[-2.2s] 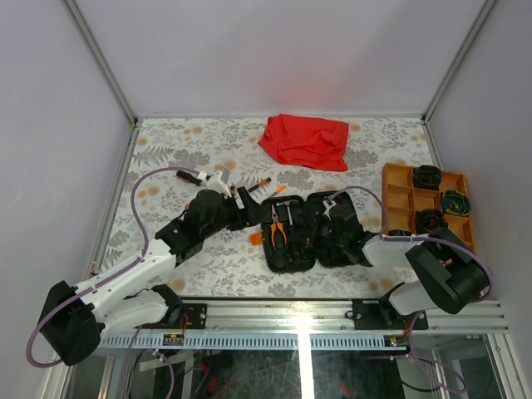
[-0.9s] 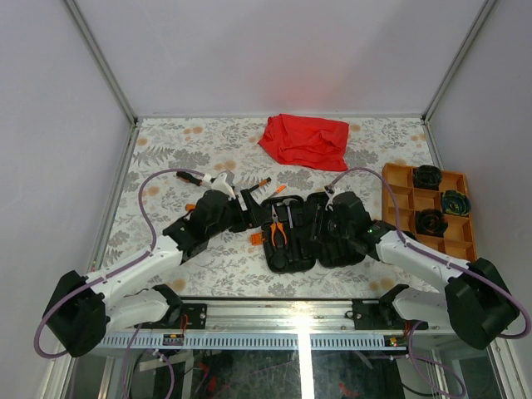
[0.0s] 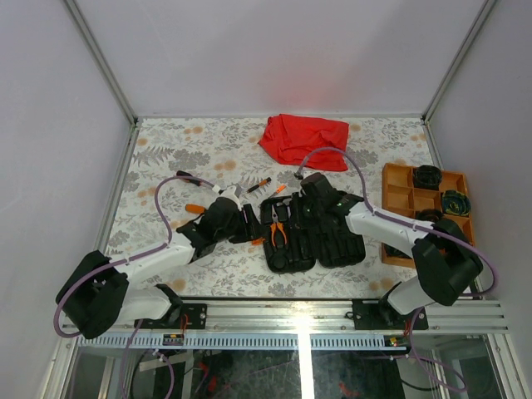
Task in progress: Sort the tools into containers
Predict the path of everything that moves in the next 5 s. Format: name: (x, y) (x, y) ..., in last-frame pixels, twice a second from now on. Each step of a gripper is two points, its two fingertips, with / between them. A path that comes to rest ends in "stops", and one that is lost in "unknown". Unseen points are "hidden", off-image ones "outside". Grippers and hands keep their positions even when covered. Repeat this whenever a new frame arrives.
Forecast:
black tool case: (312, 232) (312, 232) (311, 231) (309, 230) (308, 229) (307, 229) (306, 229) (308, 231) (315, 244) stops
robot's left gripper: (253, 232)/(265, 230) (252, 234)/(263, 233) (252, 235)/(264, 233) (252, 239)/(263, 237) (258, 236)/(265, 236) (260, 237)/(266, 236) (260, 236)/(266, 236) (262, 238)/(268, 238) (266, 244)/(272, 245) (267, 236)/(275, 236) (234, 208)/(249, 204)
robot's right gripper: (289, 224)/(291, 224) (291, 227)/(293, 226) (292, 229)/(294, 229) (290, 228)/(290, 228) (290, 230)/(290, 230) (288, 231)/(288, 231) (289, 233)/(289, 233) (291, 233)/(291, 233) (295, 248)/(300, 247) (295, 216)/(314, 212) (307, 146)/(334, 152)

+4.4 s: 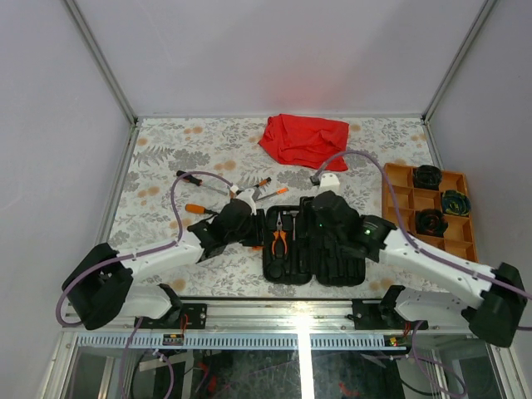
orange-handled screwdriver: (208, 212) (208, 212) (208, 212) (208, 212) (208, 212) (208, 212) (209, 210) (207, 210) (204, 215) (205, 230) (226, 226)
robot's left gripper: (267, 237)/(274, 237) (242, 215)/(256, 213) (205, 202)/(222, 193) (201, 205)/(217, 196) (189, 209)/(204, 198) (182, 214)/(198, 202) (186, 215)/(201, 202) (191, 210)/(199, 202) (193, 210)/(198, 205) (194, 223)/(198, 219) (223, 214)/(228, 212)
robot's right gripper: (297, 221)/(310, 219) (305, 158)/(332, 161) (324, 127)/(349, 138) (333, 124)/(357, 135) (331, 125)/(356, 136) (314, 170)/(345, 172) (316, 193)/(347, 193) (316, 198)/(347, 198) (318, 200)/(348, 200) (313, 211)/(342, 207) (302, 217)/(328, 212)

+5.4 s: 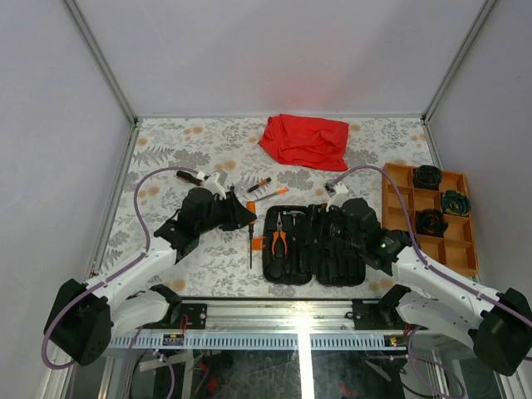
orange-handled screwdriver: (251, 227) (263, 221) (273, 218) (281, 218) (289, 220) (297, 222) (299, 236) (302, 236) (303, 233) (292, 219) (282, 204)
robot's left gripper: (251, 216)/(256, 215) (265, 212)/(269, 212) (274, 209)/(278, 209) (281, 213)/(286, 213) (281, 209)/(289, 209) (268, 188)/(283, 190) (277, 206)/(291, 211) (293, 234)/(303, 242) (299, 242)/(303, 245) (288, 231)/(293, 234) (273, 217)/(278, 219)
robot's right gripper: (289, 230)/(304, 226) (281, 228)/(289, 226) (275, 229)/(280, 227) (275, 228)/(277, 228) (282, 222)/(284, 222) (297, 222)/(299, 219) (298, 237)/(298, 232) (305, 236)/(304, 232) (307, 236)/(306, 232) (308, 236)/(308, 215) (302, 226)/(312, 209)

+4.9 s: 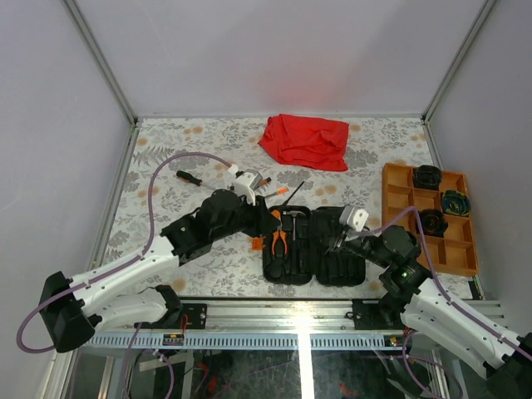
orange-handled screwdriver: (283, 206) (282, 200) (284, 201) (286, 201) (287, 200) (298, 202) (318, 206) (330, 212) (330, 218) (330, 224) (330, 227)
robot's left gripper: (274, 219)/(279, 221) (272, 213)/(277, 215) (277, 213)/(283, 215) (279, 213)/(284, 215) (280, 214)/(285, 215) (280, 213)/(288, 216) (273, 210)/(287, 214) (258, 219)/(274, 220) (254, 228)/(269, 228) (260, 221)/(268, 221) (264, 221)/(266, 221)
robot's right gripper: (301, 229)/(311, 212) (301, 203)/(316, 200) (295, 194)/(302, 200) (285, 196)/(289, 201) (281, 200)/(282, 202) (285, 199)/(286, 201) (312, 200)/(315, 201) (327, 209)/(331, 209) (325, 220)/(329, 220) stops

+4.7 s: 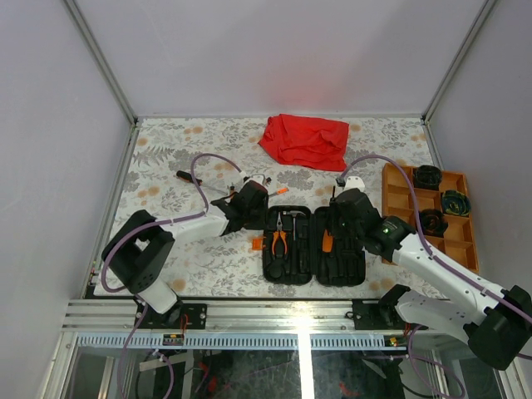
black tool case: (313, 245) (308, 245) (302, 245) stops
orange-handled screwdriver: (330, 227) (330, 227) (328, 233) (329, 232) (330, 235) (338, 232) (329, 233) (321, 236) (317, 235) (321, 233) (327, 231)
small hammer: (294, 240) (289, 240) (283, 240) stops
robot's left gripper: (262, 222)/(267, 222) (260, 221)/(261, 221) (252, 223)/(255, 223) (251, 221)/(256, 221) (251, 224)/(256, 224) (251, 225)/(256, 225) (252, 226)/(256, 225) (252, 226)/(256, 225) (252, 226)/(256, 225) (249, 221)/(260, 220) (264, 216)/(277, 217)
robot's right gripper: (327, 224)/(331, 224) (326, 225)/(331, 225) (325, 232)/(329, 232) (325, 233)/(329, 232) (327, 237)/(331, 236) (337, 231)/(342, 230) (327, 233)/(332, 232) (316, 242)/(320, 241) (313, 233)/(316, 232) (317, 225)/(320, 222) (310, 234)/(309, 230)

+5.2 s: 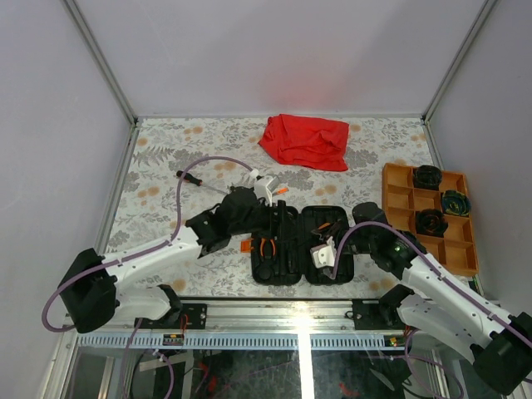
orange-handled screwdriver: (328, 229) (327, 226) (327, 221) (323, 218) (320, 216) (320, 214) (321, 213) (327, 213) (330, 209) hidden (323, 219)
robot's left gripper: (288, 227)/(300, 230) (307, 245)/(312, 247) (308, 242)/(309, 242) (299, 232)/(300, 233) (300, 231)/(300, 231) (301, 231)/(301, 231) (300, 232)/(302, 233) (297, 229)/(306, 233) (281, 222)/(292, 224) (274, 223)/(285, 225) (268, 227)/(279, 229)
robot's right gripper: (312, 238)/(311, 233) (314, 236)/(312, 232) (319, 234)/(316, 219) (323, 215)/(337, 207) (318, 203)/(328, 213) (315, 208)/(318, 213) (316, 210)/(317, 213) (327, 212)/(330, 214) (324, 214)/(329, 214) (322, 222)/(327, 221) (320, 225)/(325, 225)

